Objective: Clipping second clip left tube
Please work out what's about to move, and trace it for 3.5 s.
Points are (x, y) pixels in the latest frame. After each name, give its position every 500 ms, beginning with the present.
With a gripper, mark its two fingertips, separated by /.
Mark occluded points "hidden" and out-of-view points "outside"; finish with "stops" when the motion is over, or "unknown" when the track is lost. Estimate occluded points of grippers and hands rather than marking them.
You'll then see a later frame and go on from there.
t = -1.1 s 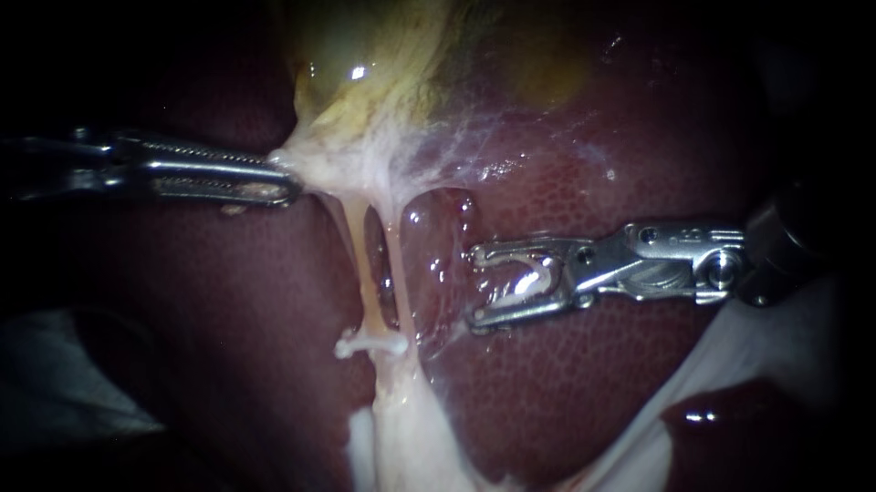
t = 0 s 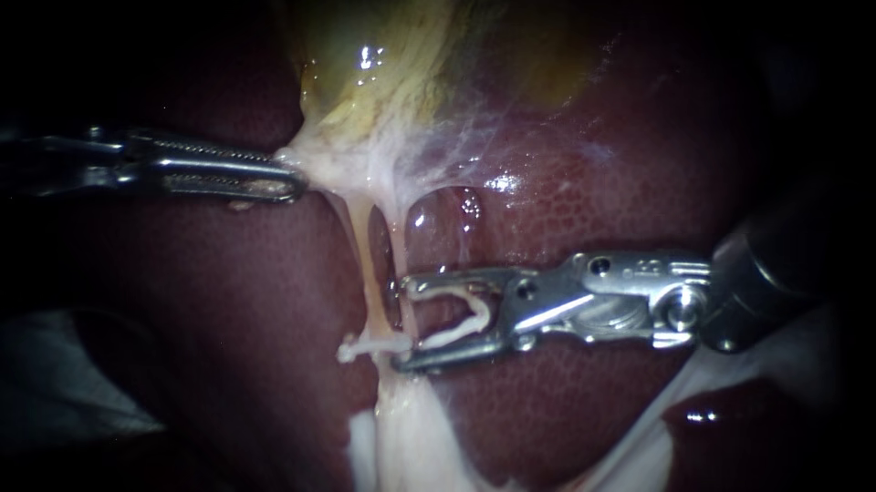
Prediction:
white surgical clip: (450, 316) (428, 323) (418, 327) (389, 346) (360, 366) (361, 366) (357, 363) (357, 358)
white surgical clip: (372, 346) (372, 346) (374, 346) (364, 358) (355, 370) (356, 373) stops
right gripper: (402, 286)/(396, 365) (390, 292)/(375, 364) (386, 297)/(370, 369) (349, 320)/(337, 393) (312, 343)/(305, 417) (313, 351)/(308, 407) (307, 361)/(304, 382) (307, 357)/(304, 377)

